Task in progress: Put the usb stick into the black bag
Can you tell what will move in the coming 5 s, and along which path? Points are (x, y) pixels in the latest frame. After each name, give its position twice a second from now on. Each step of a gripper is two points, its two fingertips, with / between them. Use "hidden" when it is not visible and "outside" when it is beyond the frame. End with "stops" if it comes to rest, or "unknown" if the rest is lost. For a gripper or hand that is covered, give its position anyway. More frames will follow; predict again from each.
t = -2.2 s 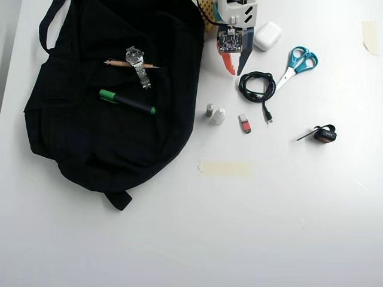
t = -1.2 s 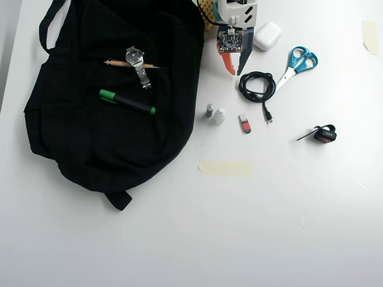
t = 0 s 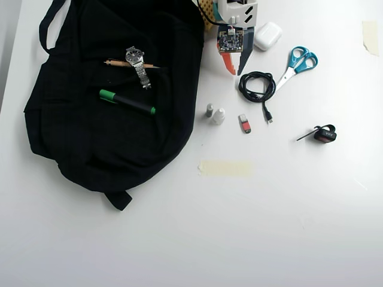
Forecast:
orange and grey gripper: (234, 75)/(238, 75) (234, 75)/(239, 75) (246, 70)/(251, 71) (251, 66)/(256, 67) (255, 75)/(260, 75) (254, 88)/(258, 87) (239, 100)/(246, 100) (231, 109)/(242, 108) (232, 115)/(247, 114) (233, 119)/(253, 117) (236, 122)/(256, 118)

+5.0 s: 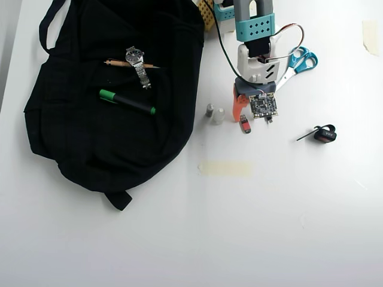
red and silver USB stick: (245, 124) (243, 124) (240, 125) (238, 126) (237, 127) (237, 127) (239, 123) (238, 114) (229, 96) (165, 72) (140, 84)
orange and grey gripper: (236, 122)/(256, 118) (229, 123)/(248, 123) (227, 129)/(246, 128) (226, 134)/(245, 133) (225, 134)/(244, 132) (229, 129)/(243, 127) (234, 125)/(243, 124) (233, 116)/(242, 115) (224, 96)/(235, 96) (161, 71)/(170, 76) (146, 75)/(150, 79)

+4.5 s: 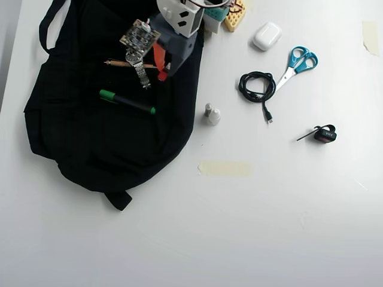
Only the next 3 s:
red and silver USB stick: (165, 72) (140, 84) (130, 88) stops
orange and grey gripper: (161, 71)/(170, 76) (146, 75)/(150, 79) (183, 84)/(187, 85) (241, 88)/(246, 89) (239, 76)/(243, 77) (232, 74)/(236, 74) (231, 72)/(235, 72)

